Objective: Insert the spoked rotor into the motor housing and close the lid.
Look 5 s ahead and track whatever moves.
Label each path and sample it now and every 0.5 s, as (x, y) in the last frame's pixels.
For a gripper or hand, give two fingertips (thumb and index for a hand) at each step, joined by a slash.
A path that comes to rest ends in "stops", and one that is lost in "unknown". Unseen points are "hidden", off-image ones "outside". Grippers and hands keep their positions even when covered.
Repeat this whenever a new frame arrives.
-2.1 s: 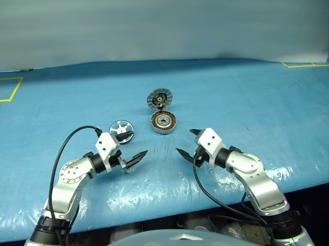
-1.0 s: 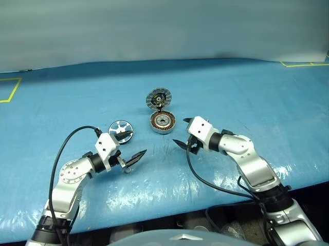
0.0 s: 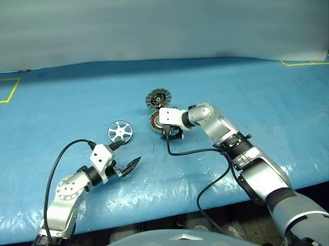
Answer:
motor housing with copper coils: (162, 122) (163, 122) (163, 122) (165, 125) (173, 140) (175, 147) (173, 150) (173, 150) (173, 150) (174, 149) (177, 148)
round metal motor lid: (158, 99) (159, 99) (158, 99) (161, 102) (170, 115) (173, 122) (170, 125) (170, 125) (169, 125) (170, 124) (173, 123)
small metal bearing ring: hidden hidden hidden (127, 170) (127, 170) (127, 170) hidden (127, 170) (127, 170) (129, 168) (150, 146)
left gripper: (125, 141)/(141, 157) (126, 142)/(141, 158) (127, 142)/(142, 159) (129, 143)/(144, 160) (134, 145)/(149, 162) (134, 144)/(149, 162) (126, 142)/(142, 160) (124, 152)/(138, 170) (126, 160)/(135, 172) (130, 162)/(134, 168) (151, 141)/(155, 148)
right gripper: (162, 112)/(160, 137) (164, 113)/(161, 139) (165, 113)/(163, 139) (166, 115)/(164, 137) (174, 129)/(172, 153) (174, 136)/(172, 162) (169, 138)/(165, 166) (178, 134)/(168, 156) (183, 132)/(168, 151) (183, 130)/(168, 150) (191, 128)/(175, 146)

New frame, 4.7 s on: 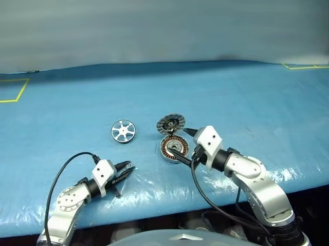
round metal motor lid: (171, 124) (175, 123) (176, 123) (177, 124) (177, 124) (177, 124) (176, 124) (174, 125) stops
small metal bearing ring: (130, 166) (163, 133) (171, 139) (177, 145) (179, 145) stops
left gripper: (131, 161)/(135, 167) (165, 128)/(168, 136) (172, 135)/(175, 142) (178, 140)/(181, 148) (180, 141)/(183, 148) (183, 142)/(185, 149) (180, 140)/(183, 152) (164, 137)/(169, 151) (148, 130)/(152, 143) (135, 121)/(138, 135) (129, 116)/(131, 130)
right gripper: (182, 129)/(167, 148) (196, 128)/(180, 145) (202, 128)/(184, 144) (207, 129)/(188, 143) (208, 131)/(189, 145) (209, 134)/(190, 147) (209, 133)/(190, 146) (202, 131)/(183, 145) (194, 133)/(177, 149) (189, 137)/(173, 155) (188, 140)/(173, 158)
human hand: outside outside outside outside outside outside outside outside outside (243, 106)/(240, 102) (180, 112)/(177, 108)

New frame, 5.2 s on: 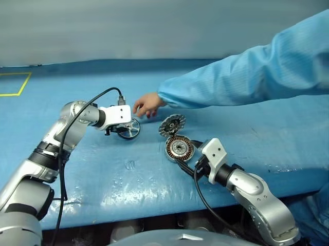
spoked rotor: (128, 128) (149, 116) (210, 146) (213, 148) (212, 148) (213, 148) (212, 148) (203, 145) (189, 142) (184, 146) (181, 146)
left gripper: (129, 116)/(130, 130) (126, 116)/(128, 131) (127, 120)/(130, 135) (145, 130)/(148, 142) (153, 142)/(157, 154) (151, 144)/(155, 156) (150, 144)/(155, 156) (152, 143)/(157, 155) (153, 141)/(158, 153) (154, 143)/(158, 156) (153, 144)/(158, 156)
right gripper: (189, 140)/(174, 158) (189, 138)/(174, 156) (193, 139)/(177, 155) (214, 129)/(198, 147) (221, 135)/(211, 155) (218, 139)/(211, 154) (215, 142)/(210, 152) (205, 141)/(201, 148) (192, 139)/(188, 146) (187, 141)/(184, 150) (190, 139)/(183, 151)
human hand: (138, 115)/(134, 112) (152, 109)/(149, 106) (217, 138)/(210, 133) (294, 170)/(288, 164) outside outside outside outside outside outside outside

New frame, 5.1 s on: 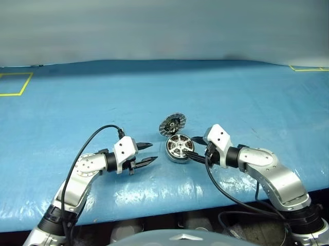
round metal motor lid: (173, 125) (173, 125) (173, 125) (172, 126) (173, 126) (174, 127) (176, 128) (181, 137) (183, 147) stops
left gripper: (153, 145)/(158, 156) (153, 144)/(158, 156) (153, 144)/(157, 156) (152, 144)/(157, 156) (147, 128)/(152, 135) (155, 117)/(159, 121) (173, 118)/(175, 122) (187, 129)/(188, 132) (188, 144)/(189, 147) (176, 147)/(176, 149) (155, 150)/(156, 152)
right gripper: (190, 138)/(183, 152) (185, 140)/(181, 147) (179, 142)/(179, 144) (177, 142)/(177, 144) (178, 143)/(178, 145) (185, 147)/(184, 149) (194, 152)/(193, 154) (204, 155)/(203, 157) (207, 149)/(206, 151) (199, 142)/(194, 147) (186, 136)/(174, 149)

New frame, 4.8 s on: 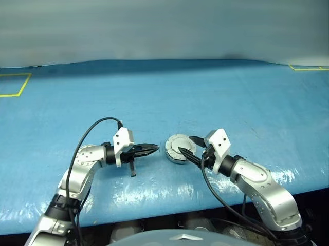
motor housing with copper coils: (180, 150) (181, 150) (180, 149) (179, 149) (174, 148) (171, 146) (168, 144) (169, 144) (169, 141) (168, 144) (167, 145)
round metal motor lid: (181, 147) (181, 147) (181, 146) (179, 146) (174, 145) (171, 144) (168, 142) (169, 142) (169, 138) (168, 141) (167, 141)
left gripper: (159, 146)/(159, 148) (150, 156)/(151, 158) (151, 154)/(152, 156) (152, 153)/(153, 155) stops
right gripper: (189, 136)/(178, 147) (181, 135)/(169, 151) (182, 135)/(171, 149) (181, 136)/(171, 148) (176, 136)/(165, 147) (174, 134)/(162, 145) (172, 133)/(159, 143) (172, 132)/(160, 143) (173, 129)/(160, 139) (171, 131)/(160, 142) (169, 132)/(157, 142)

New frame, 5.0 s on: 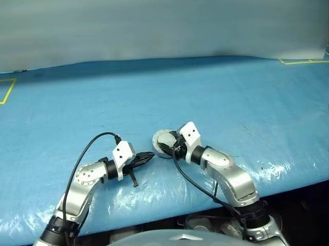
motor housing with copper coils: (167, 145) (167, 142) (169, 146) (170, 147) (170, 147) (171, 147) (173, 147) (174, 148) (173, 147) stops
round metal motor lid: (167, 141) (167, 140) (169, 143) (170, 144) (170, 144) (171, 145) (173, 145) (174, 145) (173, 145) stops
left gripper: (154, 153)/(154, 155) (153, 151)/(153, 153) (149, 144)/(149, 146) (156, 142)/(156, 144) (159, 142)/(160, 144) (161, 142)/(161, 144) (162, 142)/(163, 144) (163, 142)/(163, 144) (163, 143)/(163, 145) (161, 143)/(162, 145) (160, 143)/(160, 146)
right gripper: (169, 132)/(157, 142) (170, 131)/(158, 141) (172, 134)/(160, 146) (171, 134)/(160, 147) (172, 135)/(161, 147) (173, 135)/(162, 148) (188, 122)/(172, 130) (189, 130)/(183, 134) (182, 137)/(184, 141) (175, 135)/(178, 141) (176, 136)/(178, 142)

